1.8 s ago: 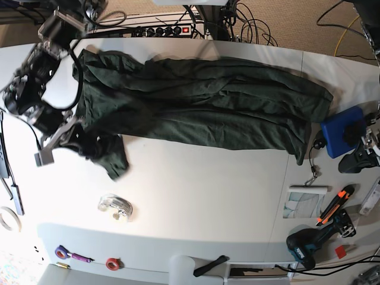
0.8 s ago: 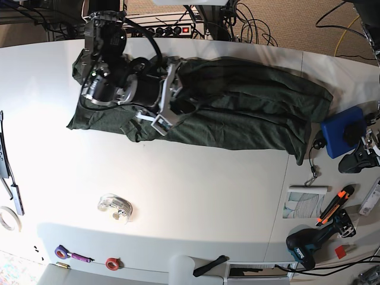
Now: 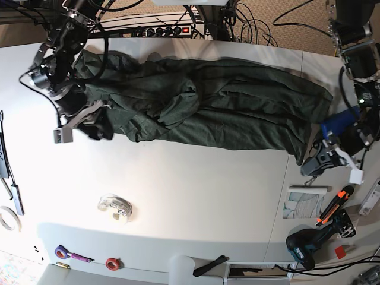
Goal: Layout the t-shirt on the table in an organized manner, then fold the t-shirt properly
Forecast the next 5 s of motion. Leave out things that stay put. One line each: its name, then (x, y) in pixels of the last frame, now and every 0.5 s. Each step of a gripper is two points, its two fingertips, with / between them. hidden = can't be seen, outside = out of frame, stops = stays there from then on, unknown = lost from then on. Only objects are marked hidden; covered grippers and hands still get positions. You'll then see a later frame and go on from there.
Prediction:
robot's left gripper: (311, 176)/(305, 177) (308, 183)/(302, 183) (306, 182)/(300, 183) (306, 182)/(300, 183) (305, 182)/(300, 182) (306, 182)/(300, 182) (306, 182)/(300, 182) (306, 181)/(300, 181) (318, 182)/(312, 182) (316, 155)/(310, 155) (329, 139)/(323, 139)
robot's right gripper: (116, 132)/(105, 133) (126, 130)/(117, 130) (146, 124)/(138, 126) (142, 132)/(141, 132) (194, 129)/(194, 130) (270, 110)/(269, 111) (287, 112)/(280, 126) (283, 114)/(273, 133) (183, 178)/(166, 186) (145, 147)/(131, 153) (145, 132)/(132, 138)

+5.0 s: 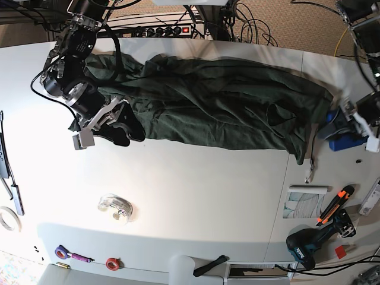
blue box: (347, 128) (352, 120) (355, 114) (357, 115) (364, 117) (366, 119) (368, 121) stops
black cord with metal clip: (315, 154) (316, 142) (316, 131) (318, 130) (325, 125) (327, 124) (327, 126) (331, 126) (335, 126) stops
robot's left gripper: (329, 139)/(323, 139) (327, 125)/(319, 119) (318, 105)/(318, 105) (340, 106)/(339, 106) (365, 140)/(365, 140) (341, 137)/(340, 137) (308, 132)/(308, 132) (332, 144)/(332, 143) (331, 165)/(323, 164) (333, 146)/(324, 147) (326, 120)/(314, 120)

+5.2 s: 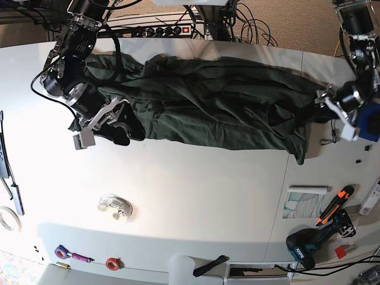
dark green t-shirt: (199, 101) (198, 101) (198, 101) (197, 101) (197, 101) (196, 101) (194, 101) (186, 100) (178, 100) stops
robot's left gripper: (315, 122)/(302, 122) (302, 124)/(289, 122) (301, 125)/(289, 123) (299, 121)/(287, 119) (302, 124)/(289, 122) (285, 122)/(274, 120) (285, 136)/(284, 135) (259, 137)/(257, 136) (216, 126)/(215, 124) (195, 120)/(184, 105) (243, 153)/(229, 142)
robot's right gripper: (145, 132)/(132, 138) (145, 132)/(132, 137) (144, 131)/(131, 137) (144, 131)/(131, 137) (144, 131)/(131, 137) (144, 131)/(131, 136) (143, 130)/(129, 135) (124, 135)/(109, 137) (113, 135)/(96, 135) stops

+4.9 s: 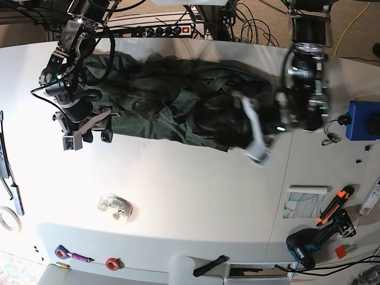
dark green t-shirt: (176, 100) (176, 100) (176, 100) (175, 100) (174, 100) (172, 99) (168, 98) (164, 98) stops
robot's left gripper: (220, 144)/(208, 129) (276, 136)/(258, 131) (269, 135)/(255, 134) (259, 130)/(245, 126) (248, 129)/(244, 128) (233, 126)/(232, 125) (215, 110)/(214, 109) (180, 93)/(179, 92) (170, 94)/(166, 81) (211, 127)/(211, 127) (167, 123)/(167, 122)

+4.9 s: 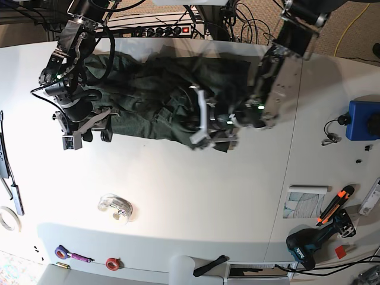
dark green t-shirt: (163, 98) (163, 98) (163, 98) (163, 97) (163, 97) (163, 97) (163, 97) (163, 97) (165, 97) (177, 97) (199, 98)
robot's left gripper: (183, 126)/(182, 125) (144, 137)/(144, 136) (202, 126)/(202, 125) (140, 103)/(140, 102) (172, 158)/(158, 144) (177, 161)/(163, 146) (177, 161)/(163, 147) (177, 159)/(164, 145) (177, 159)/(163, 145) (222, 183)/(217, 177) (231, 165)/(226, 160)
robot's right gripper: (113, 134)/(96, 135) (113, 134)/(96, 135) (113, 135)/(96, 135) (113, 135)/(96, 135) (48, 150)/(33, 144) (56, 122)/(47, 113) (80, 105)/(73, 99) (106, 102)/(100, 99) (113, 94)/(108, 92) (138, 99)/(138, 99) (197, 96)/(196, 97)

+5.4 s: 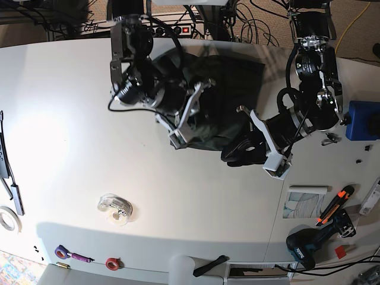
dark green t-shirt: (208, 100) (214, 106) (219, 107) (220, 107) stops
robot's left gripper: (231, 165)/(226, 160) (230, 163)/(225, 158) (232, 162)/(226, 158) (251, 190)/(240, 180) (264, 196)/(263, 196) (274, 201)/(274, 201) (279, 199)/(279, 199) (276, 190)/(276, 189) (240, 118)/(239, 118) (226, 77)/(226, 77) (238, 80)/(238, 80)
robot's right gripper: (216, 111)/(215, 112) (220, 135)/(219, 136) (249, 118)/(238, 127) (263, 116)/(253, 128) (208, 158)/(207, 158) (249, 120)/(248, 120) (231, 139)/(231, 139) (206, 144)/(206, 144) (191, 178)/(191, 178) (211, 161)/(211, 161) (207, 140)/(207, 141)

